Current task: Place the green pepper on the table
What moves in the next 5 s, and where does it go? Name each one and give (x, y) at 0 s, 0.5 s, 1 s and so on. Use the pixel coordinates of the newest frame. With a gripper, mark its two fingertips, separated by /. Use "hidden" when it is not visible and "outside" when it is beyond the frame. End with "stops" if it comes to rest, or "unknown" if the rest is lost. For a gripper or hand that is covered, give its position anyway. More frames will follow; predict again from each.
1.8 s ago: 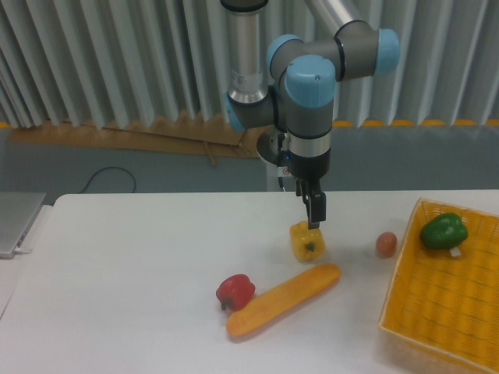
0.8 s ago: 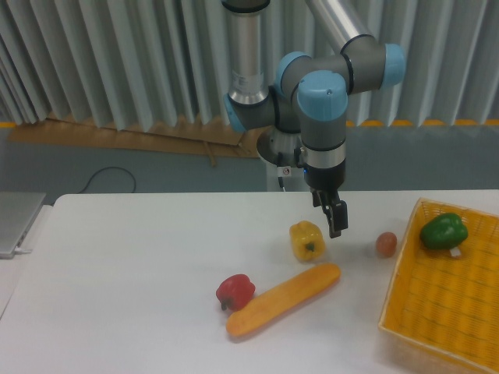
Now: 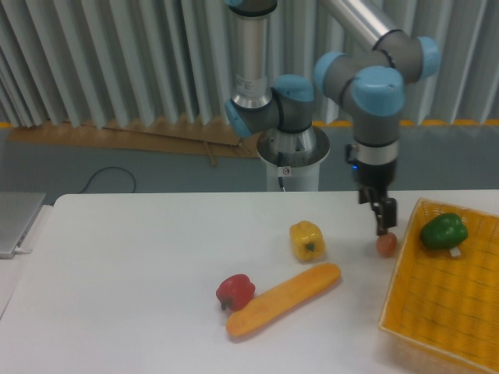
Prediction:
gripper: (382, 232)/(365, 203) (414, 246)/(400, 216) (445, 235)/(427, 206) (455, 240)/(441, 211) (466, 251)/(450, 222) (467, 242)/(452, 213) (448, 243)/(436, 214) (445, 236)/(433, 207) (452, 239)/(439, 209) (462, 247)/(448, 218) (459, 251)/(444, 221)

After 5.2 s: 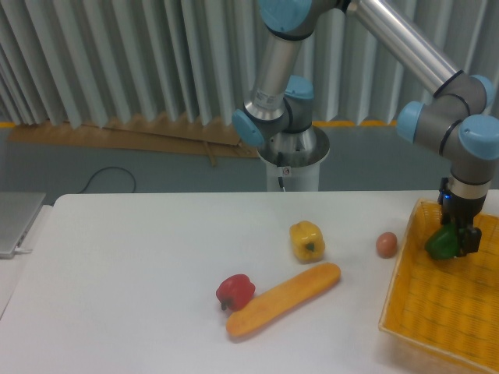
green bell pepper: (447, 242) (447, 246) (448, 248) (447, 249) (442, 245) (405, 249) (363, 243) (324, 258) (318, 290) (321, 311) (317, 326)
gripper: (461, 253)/(446, 223) (465, 261)/(449, 230) (464, 263)/(449, 233) (460, 260)/(450, 239) (459, 256)/(448, 237) (421, 259)/(408, 240) (377, 254)/(363, 235) (339, 269)/(324, 250) (332, 301)/(317, 282) (341, 321)/(326, 302) (328, 342)/(312, 322)

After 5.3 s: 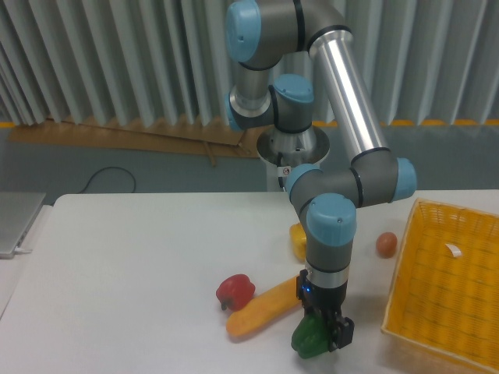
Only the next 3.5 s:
green bell pepper: (314, 335) (317, 337) (324, 337) stops
gripper: (329, 345)/(314, 325) (333, 347)/(317, 327) (341, 347)/(324, 327) (349, 349)/(323, 319) (350, 342)/(323, 312) (342, 304)/(316, 277) (328, 239)/(312, 210) (299, 200)/(288, 170)

